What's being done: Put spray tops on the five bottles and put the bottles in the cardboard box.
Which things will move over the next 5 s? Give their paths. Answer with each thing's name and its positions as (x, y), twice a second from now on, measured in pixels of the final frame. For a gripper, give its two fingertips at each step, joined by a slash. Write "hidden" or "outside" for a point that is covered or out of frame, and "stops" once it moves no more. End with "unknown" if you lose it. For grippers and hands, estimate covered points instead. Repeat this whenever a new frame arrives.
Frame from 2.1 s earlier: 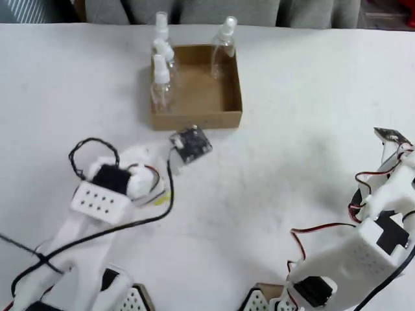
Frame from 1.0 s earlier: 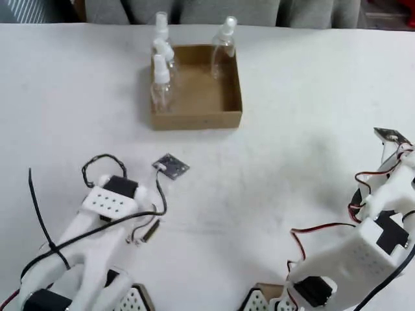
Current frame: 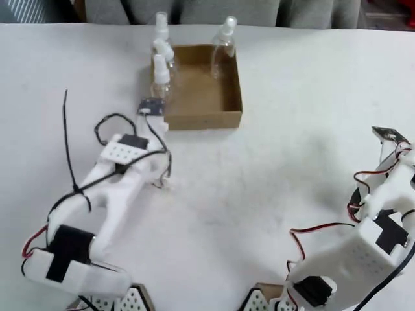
left gripper: (153, 178)/(160, 180) (172, 168)/(180, 169) (178, 168)/(185, 170) (178, 168)/(185, 170) (178, 168)/(185, 170) (178, 168)/(185, 170) (178, 168)/(185, 170) (178, 168)/(185, 170) (178, 168)/(185, 170) (179, 168)/(186, 170) (183, 161)/(190, 163)
right gripper: (359, 190)/(372, 195) (360, 189)/(375, 194) (358, 185)/(383, 192) (375, 176)/(403, 185) (365, 175)/(396, 183) (360, 175)/(392, 182) (360, 174)/(392, 181) (359, 176)/(391, 183) (359, 176)/(388, 183) (355, 173)/(381, 180) (355, 172)/(380, 179)

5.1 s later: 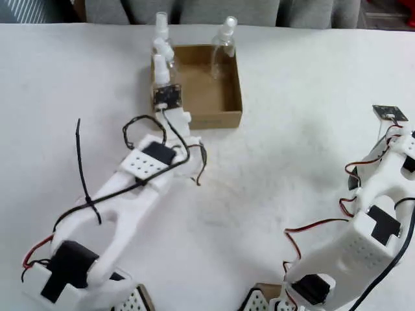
left gripper: (184, 159)/(191, 161) (178, 165)/(207, 157) (172, 163)/(201, 155) (172, 168)/(196, 164) (176, 176)/(204, 185) (176, 179)/(206, 190) (175, 174)/(198, 183) (173, 177)/(190, 184) (176, 172)/(191, 178) (169, 159)/(185, 165) (143, 140)/(163, 142)
right gripper: (355, 172)/(380, 179) (355, 172)/(380, 179) (354, 173)/(379, 179) (354, 173)/(379, 179) (354, 173)/(379, 179) (355, 174)/(381, 180) (355, 174)/(381, 180) (355, 174)/(381, 180) (360, 168)/(386, 174) (349, 154)/(377, 159) (312, 131)/(344, 131)

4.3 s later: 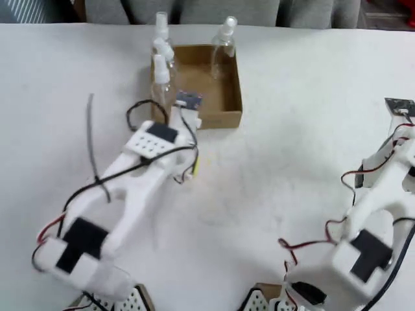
clear plastic bottle: hidden hidden (292, 113) (258, 136) (216, 162) (204, 171) (205, 172) (205, 172) (205, 173) (206, 172) (221, 161)
white spray top: hidden hidden (123, 119) (98, 89) (124, 62) (159, 77) (165, 97) (186, 120) (192, 136) (194, 138) (214, 125)
left gripper: (179, 167)/(194, 174) (153, 148)/(172, 151) (127, 129)/(150, 129) (84, 92)/(119, 84) (107, 61)/(145, 56) (145, 74)/(178, 73) (155, 94)/(183, 94) (176, 116)/(201, 120) (184, 131)/(207, 136) (185, 135)/(227, 157) (171, 141)/(229, 174)
right gripper: (363, 163)/(390, 170) (327, 140)/(357, 142) (291, 117)/(324, 115) (238, 134)/(273, 123) (195, 162)/(225, 145) (184, 172)/(211, 153) (185, 173)/(211, 154) (185, 173)/(211, 155) (184, 174)/(210, 155) (185, 173)/(212, 154) (201, 157)/(230, 142)

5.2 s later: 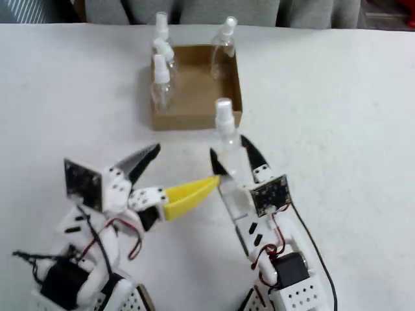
clear plastic bottle: (230, 154) (250, 131) (250, 101) (238, 79) (229, 71) (225, 75) (225, 77) (226, 81) (225, 84) stops
white spray top: (225, 117) (252, 100) (260, 69) (248, 44) (234, 38) (228, 43) (228, 45) (229, 50) (229, 54) stops
left gripper: (160, 144)/(220, 178) (141, 164)/(162, 173) (128, 175)/(134, 175) (124, 178)/(130, 178) stops
right gripper: (211, 148)/(241, 135) (233, 124)/(267, 114) (236, 93)/(270, 86) (225, 69)/(257, 64) (216, 62)/(244, 58) (213, 64)/(239, 60) (212, 67)/(238, 63) (213, 71)/(238, 67) (213, 74)/(239, 70) (213, 79)/(239, 75) (216, 84)/(241, 81)

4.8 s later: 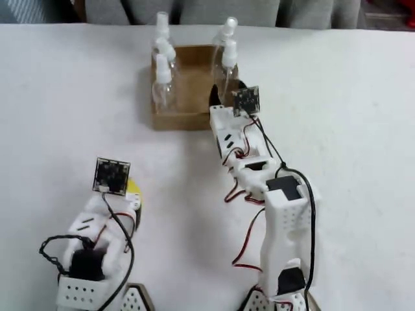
left gripper: (124, 178)/(130, 178) (124, 178)/(130, 178) (124, 178)/(130, 178) (124, 178)/(130, 178) (124, 178)/(130, 178) (124, 178)/(130, 178) (124, 178)/(130, 178) (124, 179)/(130, 180) (125, 189)/(131, 190) (126, 204)/(132, 205) (126, 209)/(132, 210)
right gripper: (215, 84)/(240, 80) (218, 85)/(244, 81) (222, 86)/(248, 82) (226, 87)/(252, 82) (249, 104)/(267, 101) (272, 121)/(283, 121) (278, 145)/(284, 146) (271, 178)/(277, 179) (273, 204)/(279, 205) (259, 214)/(266, 214) (254, 216)/(261, 215)

